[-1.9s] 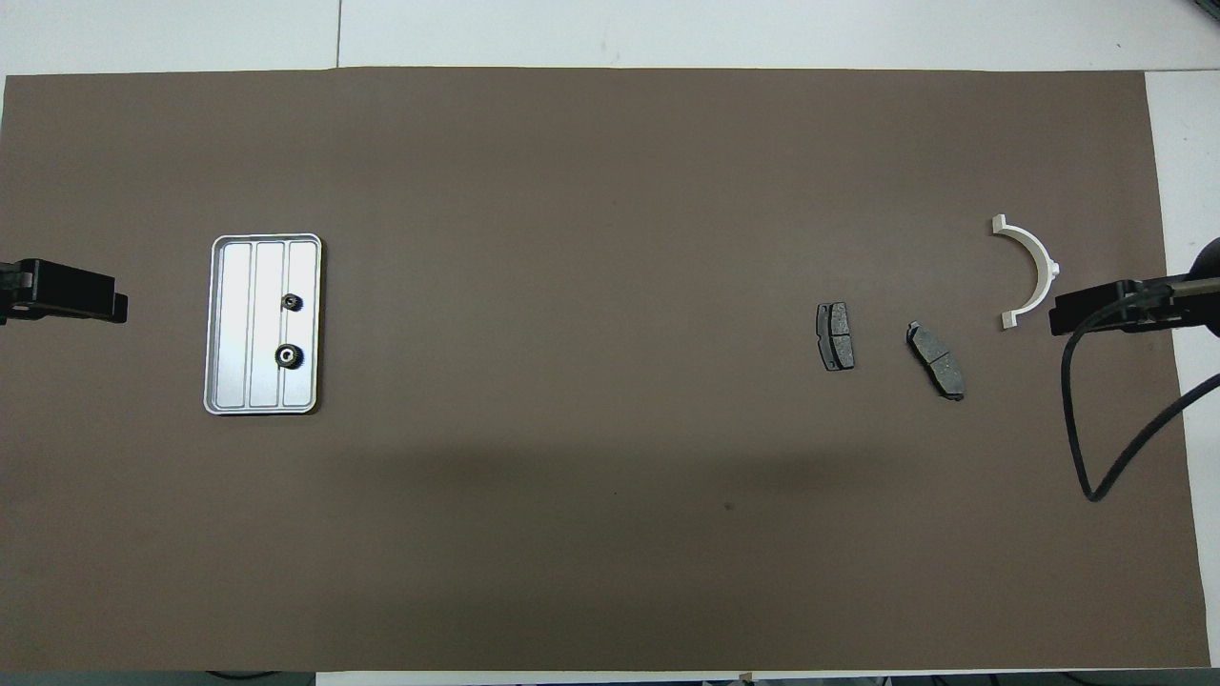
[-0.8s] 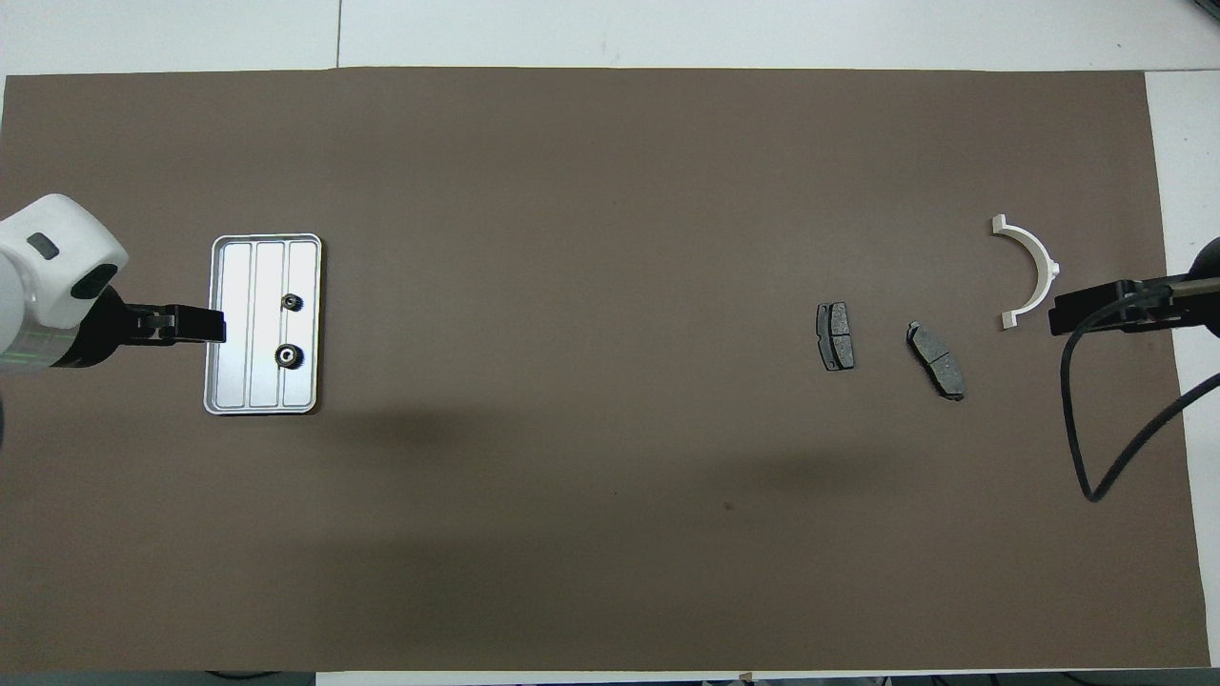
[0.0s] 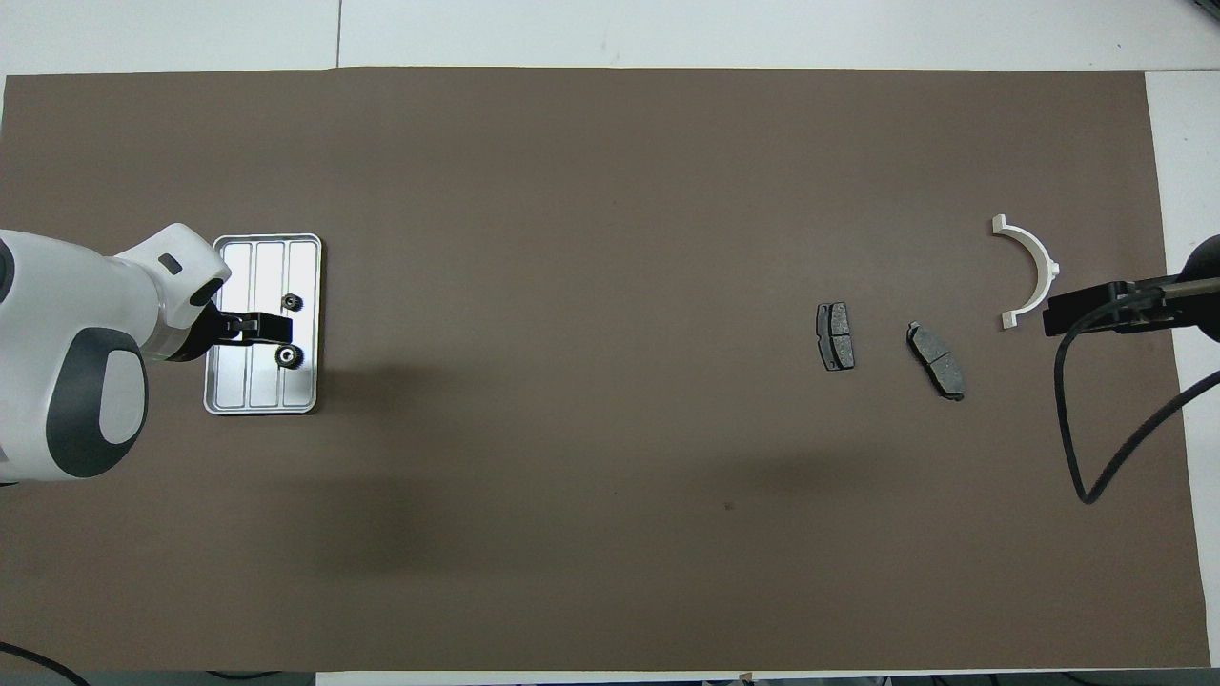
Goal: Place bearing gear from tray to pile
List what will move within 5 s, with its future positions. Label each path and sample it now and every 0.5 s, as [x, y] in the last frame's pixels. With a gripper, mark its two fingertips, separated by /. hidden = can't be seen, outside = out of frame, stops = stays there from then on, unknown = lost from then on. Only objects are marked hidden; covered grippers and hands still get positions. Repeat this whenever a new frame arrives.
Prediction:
large black bearing gear: [290, 356] [290, 356] [290, 356] [290, 356] [290, 356] [290, 356] [288, 350] [397, 304] hidden hidden hidden
robot's left gripper: [280, 332]/[207, 335] [301, 350]/[232, 352] [309, 354]/[241, 355] [311, 353]/[245, 355] [312, 354]/[249, 355] [302, 355]/[266, 356] [295, 352]/[271, 352] [367, 302]/[340, 305] [560, 364]/[534, 370] [572, 358]/[547, 364] [574, 358]/[551, 363]
robot's right gripper: [1164, 314]/[1054, 322] [1164, 314]/[1054, 322] [1164, 314]/[1054, 322] [1164, 314]/[1054, 322] [1164, 314]/[1054, 322] [1164, 314]/[1054, 322] [1164, 314]/[1054, 322] [1186, 313]/[1072, 321] stops

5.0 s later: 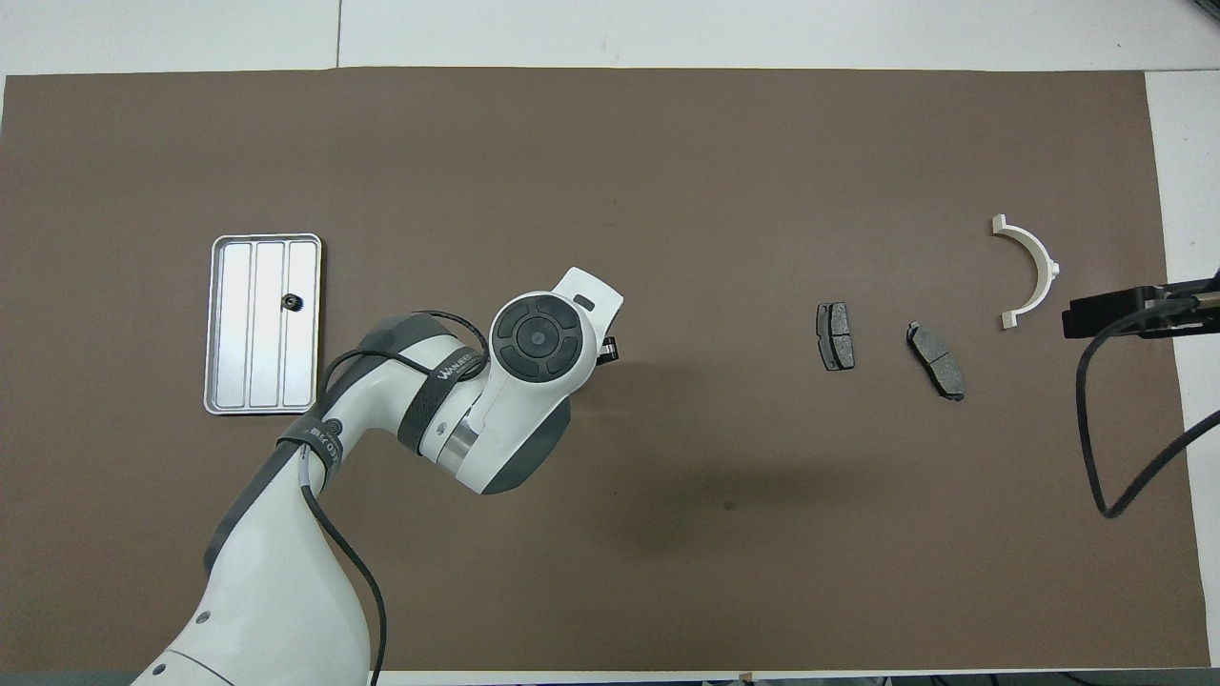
small black bearing gear: [292, 301] [292, 301] [292, 301] [292, 301] [292, 301] [292, 301] [292, 301] [292, 301] [292, 300] [281, 282] [260, 252]
robot's left gripper: [574, 358]/[551, 363] [574, 359]/[551, 364] [584, 351]/[531, 363] [398, 277]/[339, 286] [253, 278]/[193, 281] [286, 284]/[230, 286] [295, 281]/[247, 284] [305, 300]/[258, 302] [295, 301]/[278, 302] [270, 273]/[253, 275] [252, 253]/[234, 256]
robot's right gripper: [1188, 316]/[1074, 323] [1184, 319]/[1071, 326] [1174, 325]/[1062, 333] [1036, 334]/[936, 330] [820, 347]/[737, 331] [681, 369]/[612, 343] [609, 365]/[547, 340] [607, 358]/[547, 334] [598, 375]/[538, 352] [597, 385]/[542, 365] [583, 373]/[559, 364]

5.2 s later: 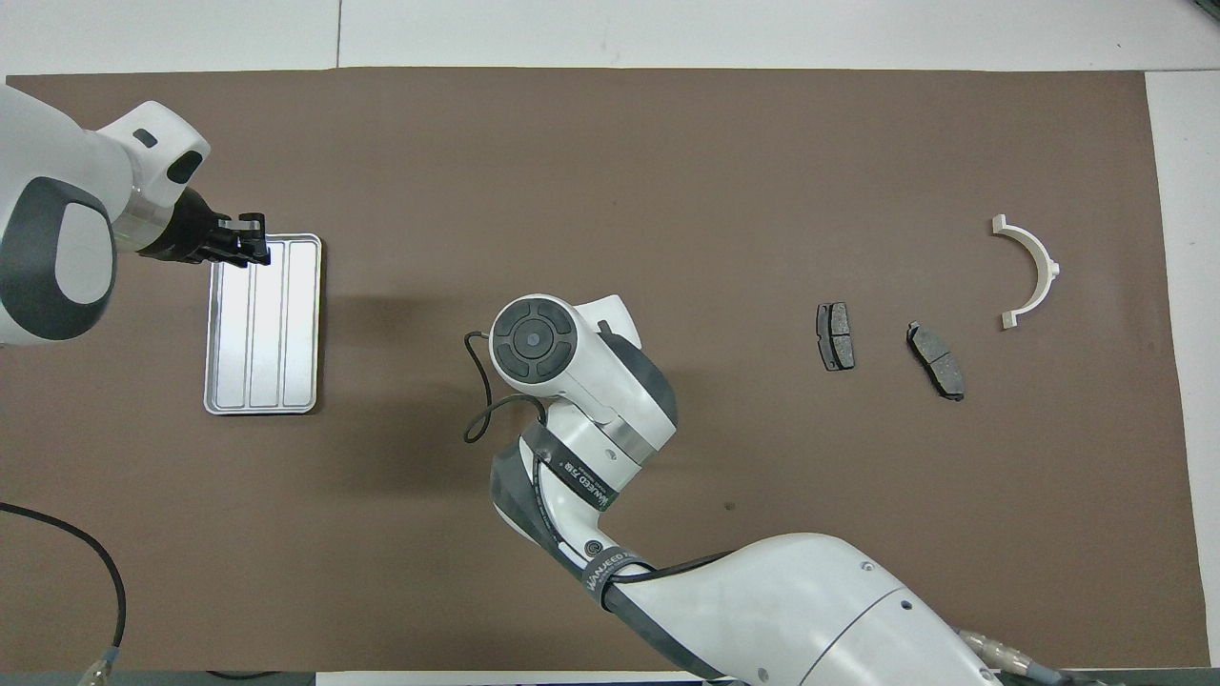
small black bearing gear: [252, 240] [374, 246] [428, 258] [574, 301] hidden hidden hidden [583, 360] [583, 360] [583, 360] hidden
robot's left gripper: [262, 253]/[243, 256] [372, 262]/[354, 266] [419, 271]/[400, 276] [560, 326]/[542, 331] [585, 339]/[569, 345] [594, 355]/[578, 361] [592, 357]/[574, 363] [556, 295]/[513, 309] [317, 197]/[263, 209] [111, 173]/[29, 192] [73, 229]/outside
robot's right gripper: [583, 370]/[562, 362] [599, 356]/[576, 348] [761, 253]/[733, 251] [957, 202]/[929, 207] [951, 220]/[927, 224] [939, 221]/[916, 225] [958, 213]/[901, 224] [964, 209]/[891, 224] [759, 292]/[683, 279] [651, 339]/[581, 323] [613, 363]/[550, 347]

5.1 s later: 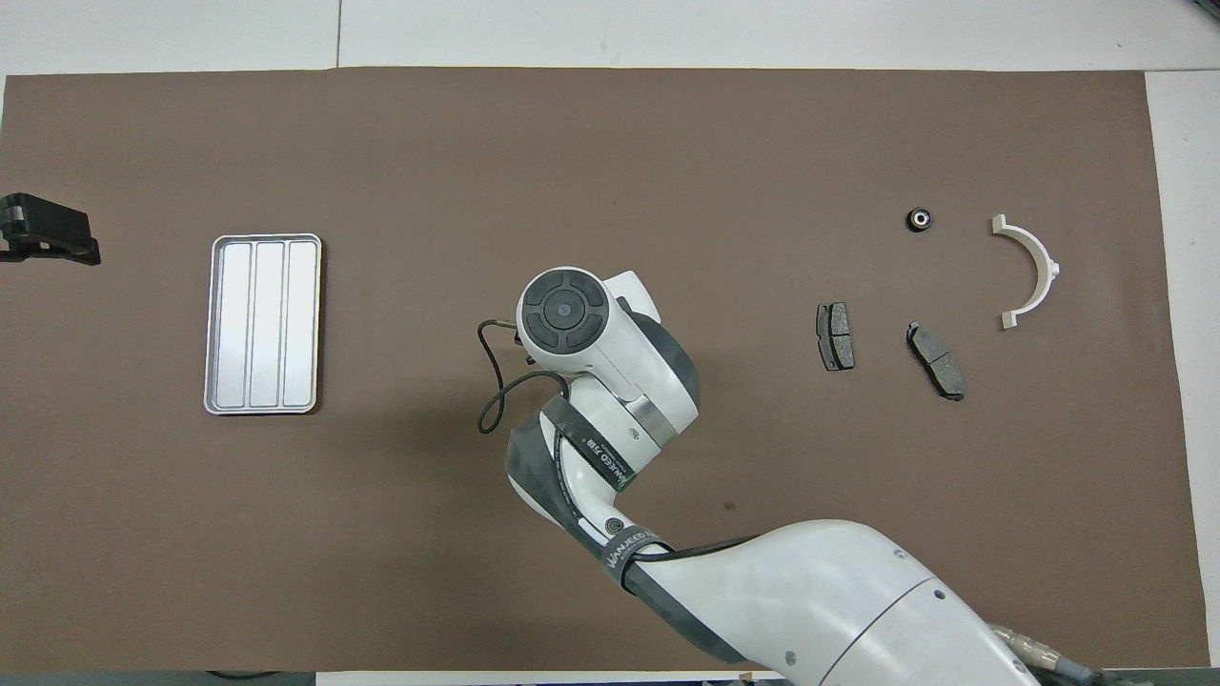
robot's left gripper: [82, 248]/outside [93, 301]/outside [92, 302]/outside [90, 302]/outside [86, 302]/outside [90, 297]/outside [98, 296]/outside [98, 296]/outside [99, 296]/outside [102, 292]/outside [109, 293]/outside
robot's right gripper: [615, 362]/[552, 344] [620, 365]/[563, 347] [617, 370]/[567, 354] [597, 363]/[582, 358] [628, 342]/[611, 337] [810, 232]/[791, 233] [873, 227]/[857, 229] [870, 229]/[853, 231] [876, 229]/[839, 233] [898, 215]/[833, 223] [927, 202]/[859, 209]

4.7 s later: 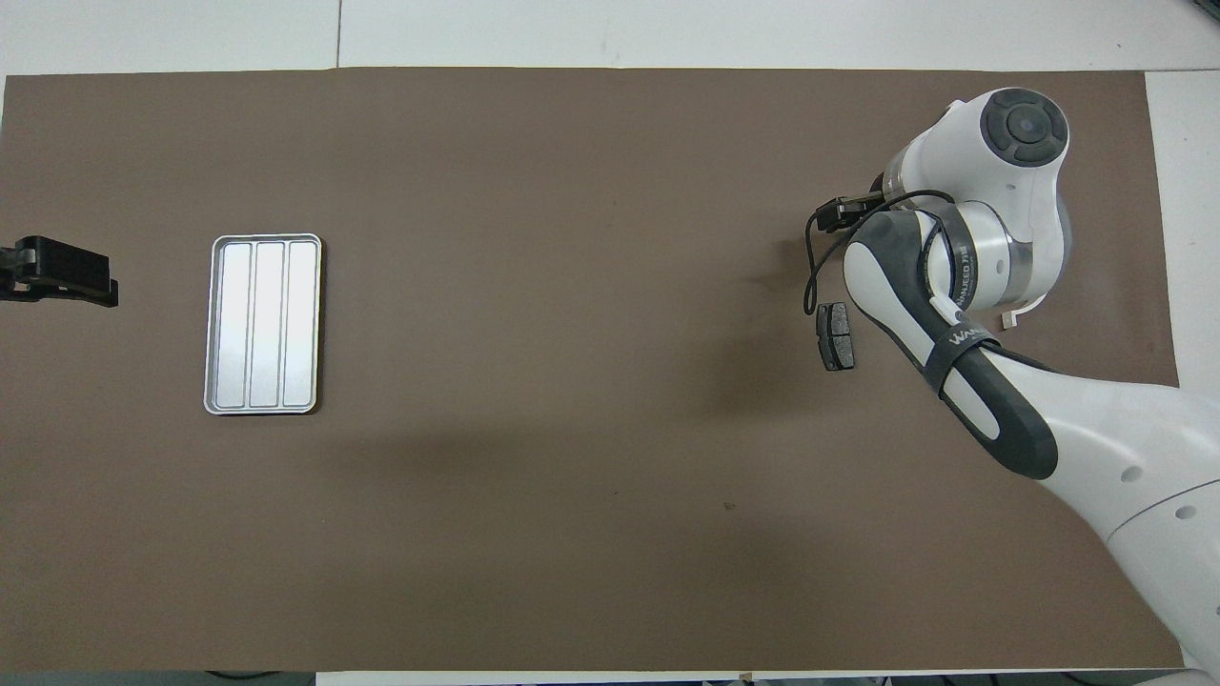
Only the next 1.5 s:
robot's right gripper: [904, 211]/[838, 220] [958, 202]/[887, 206] [1074, 248]/[981, 250] [1208, 340]/[1085, 342]

